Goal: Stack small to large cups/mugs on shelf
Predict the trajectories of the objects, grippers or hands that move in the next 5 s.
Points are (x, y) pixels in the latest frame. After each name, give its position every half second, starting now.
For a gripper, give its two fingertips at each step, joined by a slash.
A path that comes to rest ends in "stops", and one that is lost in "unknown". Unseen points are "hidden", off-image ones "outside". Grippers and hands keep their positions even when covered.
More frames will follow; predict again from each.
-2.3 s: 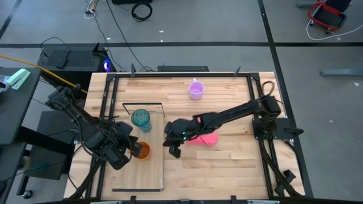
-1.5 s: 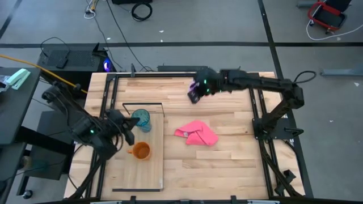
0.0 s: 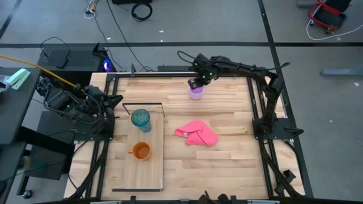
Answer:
purple mug: (196, 90) (196, 90) (196, 90) (197, 89) (198, 89) (199, 89) (200, 88) (199, 90) (202, 109) (208, 155) (196, 154)
robot's left gripper: (123, 96)/(123, 97) (122, 96)/(123, 97) (122, 96)/(123, 97) (122, 96)/(123, 97) (122, 96)/(123, 97) (122, 96)/(123, 97) (122, 96)/(123, 97) (122, 96)/(123, 97) (122, 96)/(123, 97) (124, 97)/(125, 98) (131, 104)/(132, 105)
robot's right gripper: (196, 87)/(198, 86) (190, 89)/(192, 88) (190, 91)/(192, 90) (190, 93)/(191, 92) (190, 92)/(192, 91) (194, 92)/(195, 92) (195, 91)/(195, 91) (196, 88)/(196, 88) (205, 109)/(205, 109) (216, 160)/(216, 160) (202, 163)/(202, 162)

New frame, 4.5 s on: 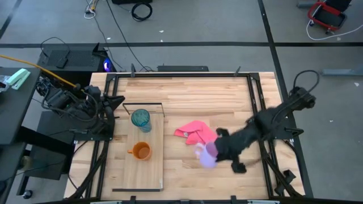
purple mug: (208, 155) (196, 154) (193, 153) (190, 152) (187, 151) (187, 151) (186, 152) (186, 152) (185, 151) (181, 150) (179, 150)
robot's left gripper: (124, 97)/(125, 98) (131, 104)/(132, 105) (139, 114)/(140, 115) (162, 127)/(162, 128) (177, 141)/(177, 142) (179, 146)/(180, 146) (179, 146)/(180, 147) (178, 145)/(179, 146) (179, 147)/(179, 148) (177, 146)/(177, 147) (174, 141)/(176, 142)
robot's right gripper: (216, 160)/(216, 160) (202, 163)/(202, 162) (193, 162)/(193, 162) (191, 159)/(191, 159) (191, 159)/(191, 159) (191, 161)/(190, 159) (192, 161)/(190, 158) (199, 153)/(198, 150) (195, 157)/(195, 154) (192, 159)/(191, 156) (192, 159)/(191, 156)

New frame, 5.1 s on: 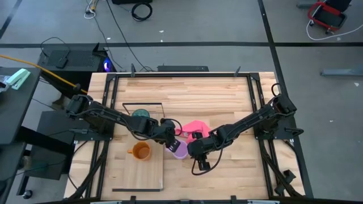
purple mug: (179, 150) (179, 150) (179, 149) (179, 151) (173, 154) (167, 157) (162, 160) (151, 168) (141, 176) stops
robot's left gripper: (174, 140)/(176, 142) (173, 143)/(175, 144) (173, 144)/(175, 145) (174, 144)/(174, 145) (179, 144)/(179, 144) (175, 137)/(175, 137) (156, 152)/(156, 152) (134, 168)/(134, 168) (136, 170)/(136, 170) stops
robot's right gripper: (192, 159)/(191, 156) (188, 154)/(188, 151) (188, 153)/(188, 150) (188, 153)/(187, 150) (193, 152)/(192, 150) (207, 144)/(207, 142) (210, 146)/(210, 144) stops

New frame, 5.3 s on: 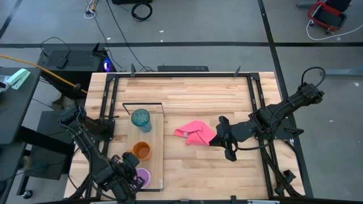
robot's left gripper: (135, 172)/(135, 172) (135, 172)/(135, 172) (134, 172)/(135, 173) (133, 169)/(136, 171) (140, 151)/(142, 153) (138, 145)/(139, 148) (131, 130)/(132, 134) (121, 109)/(121, 113) (122, 100)/(122, 105) (131, 70)/(132, 74) (129, 43)/(131, 46)
robot's right gripper: (210, 146)/(210, 144) (210, 146)/(210, 144) (210, 146)/(210, 144) (210, 146)/(210, 144) (210, 146)/(210, 144) (210, 146)/(210, 144) (204, 145)/(203, 143) (221, 132)/(220, 130) (226, 112)/(224, 111) (228, 88)/(226, 86) (232, 70)/(231, 69)

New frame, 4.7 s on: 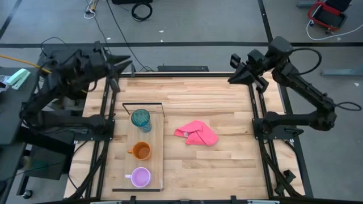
robot's left gripper: (130, 57)/(132, 61) (119, 30)/(121, 33) (101, 15)/(104, 18) (96, 19)/(99, 21) (83, 41)/(86, 43) (82, 56)/(86, 58) (67, 72)/(70, 72) (69, 73)/(72, 74) (75, 73)/(78, 73) (87, 70)/(91, 70) (98, 73)/(101, 73)
robot's right gripper: (230, 84)/(229, 82) (236, 60)/(235, 59) (243, 41)/(243, 39) (252, 39)/(251, 37) (254, 51)/(255, 49) (264, 68)/(264, 66) (271, 73)/(272, 71) (283, 83)/(283, 81) (270, 76)/(271, 75) (248, 78)/(249, 77) (240, 83)/(241, 82)

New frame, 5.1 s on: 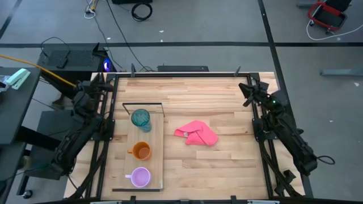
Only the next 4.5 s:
robot's left gripper: (99, 73)/(102, 73) (105, 76)/(108, 76) stops

